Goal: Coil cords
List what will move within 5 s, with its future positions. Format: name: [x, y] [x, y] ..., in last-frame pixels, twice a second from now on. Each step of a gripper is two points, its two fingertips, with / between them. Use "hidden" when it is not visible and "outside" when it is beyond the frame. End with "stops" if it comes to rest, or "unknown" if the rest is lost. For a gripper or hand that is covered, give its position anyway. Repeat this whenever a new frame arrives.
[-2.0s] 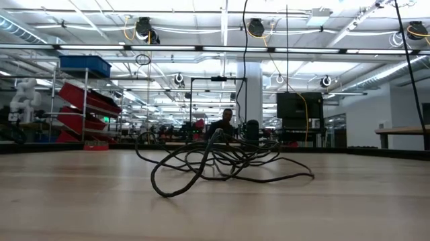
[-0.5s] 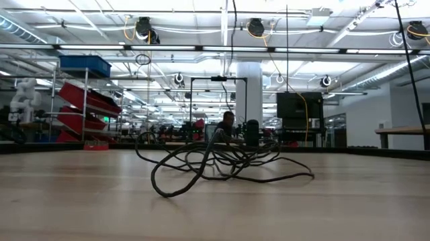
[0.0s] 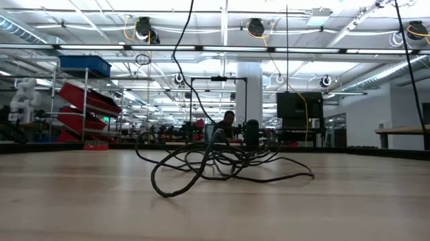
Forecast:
black cord: [215, 150] [214, 150] [214, 150] [217, 150] [220, 150] [223, 150] [222, 149] [220, 149] [218, 149] [222, 150] [224, 150]
right gripper: outside [243, 10]/[248, 11] [216, 0]/[220, 0] outside outside outside outside outside outside outside outside

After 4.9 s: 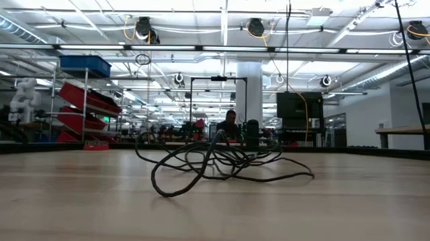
black cord: [227, 151] [217, 150] [209, 149] [210, 149] [210, 149] [212, 149] [218, 150] [221, 154] [219, 154] [215, 151] [212, 149]

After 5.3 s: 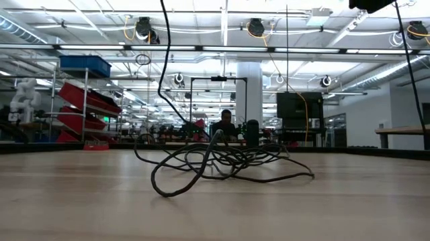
black cord: [212, 149] [212, 149] [212, 149] [212, 149] [211, 149] [212, 149] [214, 149] [216, 149] [219, 149] [225, 150] [224, 149]

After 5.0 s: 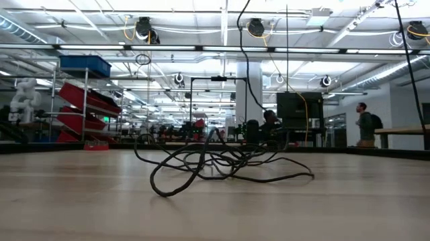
black cord: [224, 149] [222, 149] [219, 147] [217, 149] [219, 149] [226, 148] [226, 150] [216, 151] [209, 149] stops
right gripper: outside outside outside outside outside [274, 15]/[277, 18] [278, 14]/[282, 18] [263, 12]/[267, 14] [249, 3]/[253, 3] outside outside

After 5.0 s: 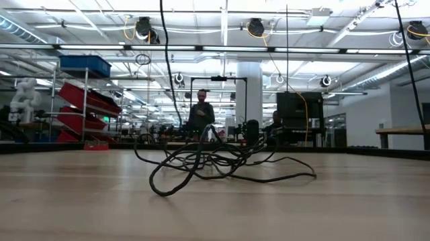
black cord: [211, 148] [213, 149] [214, 148] [212, 148] [210, 147] [211, 146] [211, 146] [209, 146] [206, 147] [202, 137] [200, 134]

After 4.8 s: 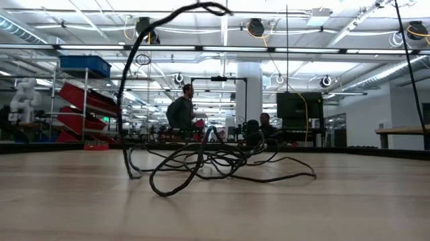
black cord: [200, 134] [200, 133] [205, 136] [208, 140] [206, 146] [208, 145] [207, 140] [210, 142] [221, 141] [231, 141] [229, 140]

